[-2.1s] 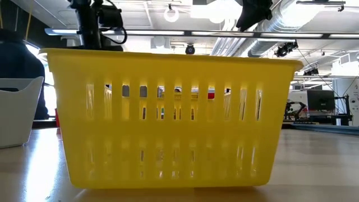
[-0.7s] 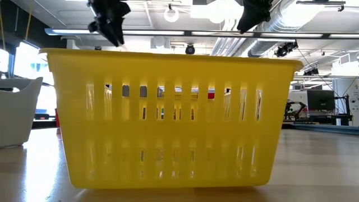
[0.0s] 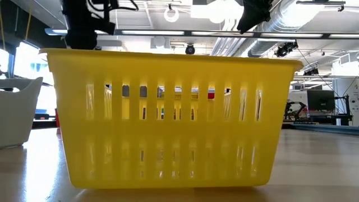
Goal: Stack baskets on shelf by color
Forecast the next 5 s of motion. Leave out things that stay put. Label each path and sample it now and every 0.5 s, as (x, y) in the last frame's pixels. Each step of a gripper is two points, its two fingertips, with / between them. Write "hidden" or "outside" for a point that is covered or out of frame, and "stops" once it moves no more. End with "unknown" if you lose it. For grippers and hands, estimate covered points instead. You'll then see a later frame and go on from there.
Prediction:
robot's left gripper: (92, 67)/(92, 70) (82, 84)/(84, 88) (80, 89)/(83, 94) (74, 93)/(73, 98) (71, 100)/(69, 105) (72, 102)/(70, 107) (61, 97)/(59, 102) (58, 97)/(57, 101) (61, 104)/(60, 108) (61, 105)/(60, 109) (57, 109)/(57, 111)
robot's right gripper: (237, 30)/(240, 33) (238, 32)/(241, 35) (240, 40)/(242, 43) (239, 41)/(242, 44) (241, 44)/(246, 47) (241, 44)/(246, 47) (241, 44)/(246, 47) (241, 44)/(246, 47) (241, 44)/(246, 47) (240, 44)/(246, 47) (238, 42)/(244, 45)

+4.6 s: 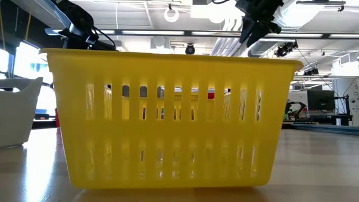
red plastic basket: (76, 118) (72, 118) (70, 111) hidden (97, 33) (122, 9) (145, 18) (162, 36) (155, 82) (151, 104) (152, 110)
robot's left gripper: (60, 105)/(59, 109) (57, 109)/(57, 111) (60, 104)/(59, 105) (63, 82)/(63, 82) (83, 28)/(83, 28) (111, 4)/(111, 4) (144, 13)/(144, 13) (133, 33)/(133, 33) (127, 80)/(127, 80) (126, 95)/(126, 95) (123, 98)/(123, 98)
robot's right gripper: (240, 43)/(246, 47) (238, 42)/(243, 45) (238, 42)/(243, 45) (238, 41)/(243, 45) (235, 38)/(240, 41) (226, 28)/(231, 33) (226, 20)/(228, 27) (234, 10)/(234, 19) (234, 14)/(235, 21) stops

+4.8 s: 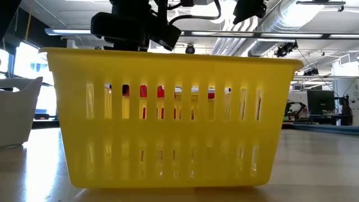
red plastic basket: (150, 107) (155, 116) (160, 125) (160, 125) (160, 125) (160, 125) (160, 125) (160, 125) (160, 125) (162, 125) (165, 115)
robot's left gripper: (125, 97)/(125, 97) (126, 99)/(125, 99) (131, 92)/(129, 92) (149, 39)/(149, 39) outside (110, 4)/(110, 2) (102, 19)/(102, 16) (104, 24)/(104, 21) stops
robot's right gripper: (234, 15)/(235, 22) (234, 15)/(235, 23) (233, 15)/(235, 22) (229, 0)/(230, 10) outside outside (151, 1)/(155, 12) (147, 45)/(151, 58) (147, 79)/(151, 90) (149, 112)/(155, 118) (156, 120)/(156, 121)

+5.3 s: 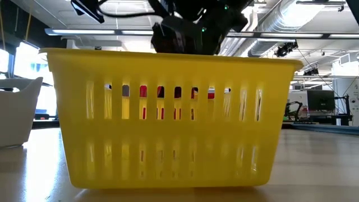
red plastic basket: (167, 107) (175, 77) (188, 64) (203, 51) (215, 40) hidden (218, 82) (219, 93) (219, 97) (219, 100) (220, 101)
robot's right gripper: (161, 105)/(161, 105) (175, 71)/(175, 71) (196, 47)/(196, 47) (212, 30)/(212, 30) (216, 43)/(216, 43) (219, 69)/(219, 69) (221, 79)/(221, 79) (220, 83)/(220, 83) (221, 84)/(221, 84) (221, 84)/(221, 85) (222, 64)/(221, 67)

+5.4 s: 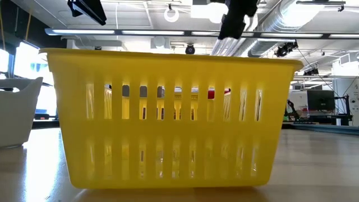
yellow plastic basket: (171, 117) (171, 117) (171, 117) (171, 117) (171, 117) (171, 117) (193, 114) (186, 98) (171, 79) (148, 57) (150, 56)
robot's left gripper: (106, 26)/(106, 23) (105, 25)/(106, 23) (100, 22)/(100, 18) (89, 12)/(89, 7) (80, 10)/(80, 4) (81, 17)/(81, 11) (81, 19)/(81, 8) (81, 19)/(78, 8) (92, 10)/outside outside (111, 10)/(100, 3)
robot's right gripper: (223, 31)/(222, 38) outside outside outside outside/(231, 6) (219, 68)/(235, 87) (222, 117)/(235, 125) (218, 121)/(219, 122) (186, 90)/(186, 90) (168, 58)/(168, 58) (165, 55)/(165, 55)

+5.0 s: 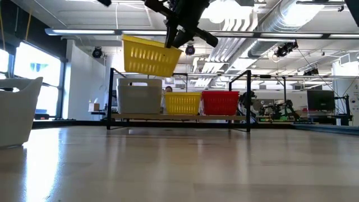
yellow plastic basket: (150, 56) (150, 50) (149, 43) (141, 37) (136, 35) (133, 33) (137, 33) (135, 34) (127, 37) (141, 32) (154, 26)
robot's left gripper: (111, 10)/(100, 3) (121, 18)/(113, 17) (126, 15)/(119, 15) (123, 24)/(115, 26) (121, 27)/(109, 33) (113, 36)/(107, 38) (112, 36)/(112, 36) (111, 27)/(111, 27) (111, 27)/(111, 27) (134, 20)/(134, 20) (152, 12)/(152, 12)
robot's right gripper: (165, 55)/(165, 55) (162, 46)/(162, 46) (160, 43)/(160, 43) (149, 34)/(149, 34) (147, 32)/(147, 32) (145, 24)/(145, 24) (149, 24)/(149, 24) (151, 26)/(153, 28) (151, 3)/(154, 14) outside (180, 8)/(173, 13)

